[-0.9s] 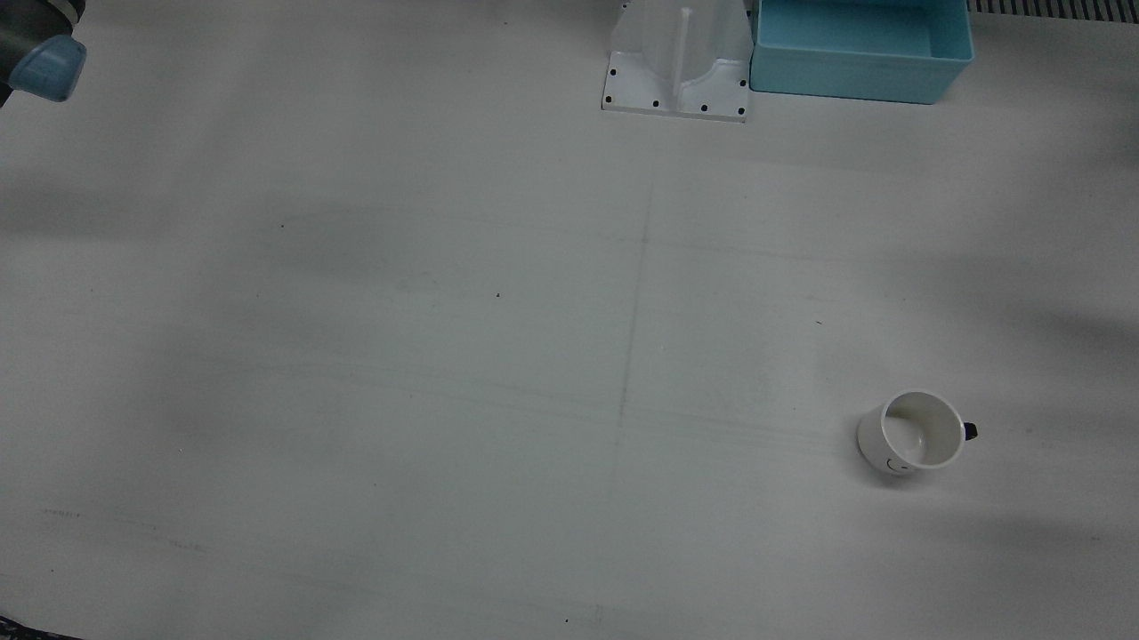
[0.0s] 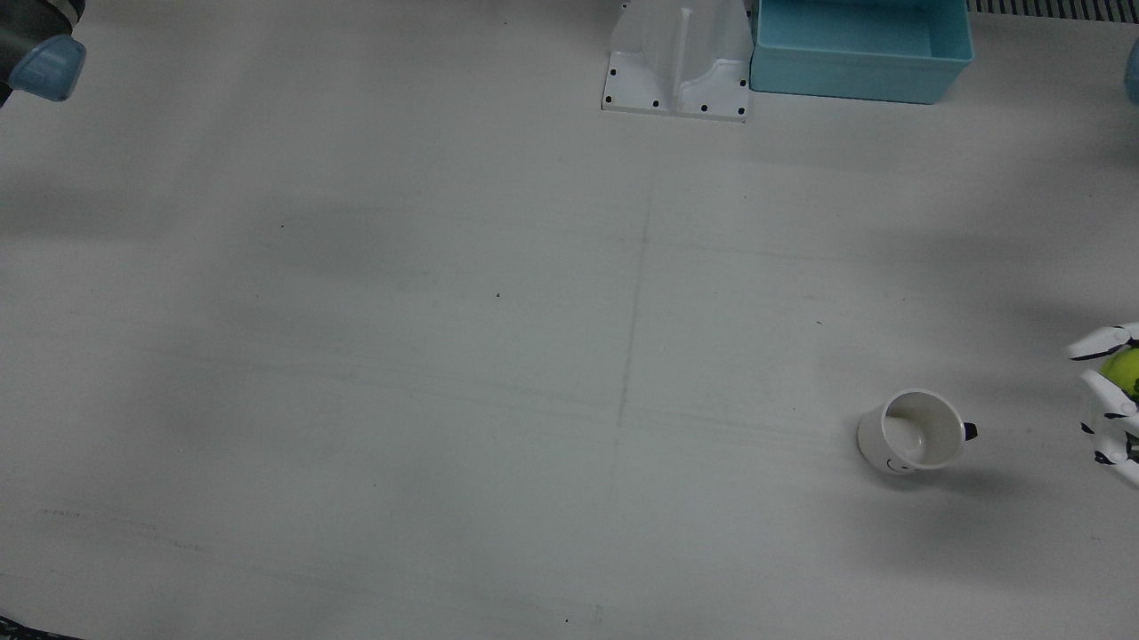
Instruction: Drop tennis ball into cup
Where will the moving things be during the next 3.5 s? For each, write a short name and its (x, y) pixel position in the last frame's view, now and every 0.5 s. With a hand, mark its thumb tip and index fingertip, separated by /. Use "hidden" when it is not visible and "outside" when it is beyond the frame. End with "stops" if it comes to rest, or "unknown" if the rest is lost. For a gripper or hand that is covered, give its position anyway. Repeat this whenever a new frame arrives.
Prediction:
yellow tennis ball: (1137, 379) (1041, 366) (1010, 370) (987, 388) (965, 405) (944, 418) (923, 430) (906, 441)
white and black robot hand: (1068, 352)/(1084, 373) (970, 331)/(972, 356) (946, 334)/(945, 371) (940, 343)/(942, 442) (936, 350)/(940, 496) outside outside outside

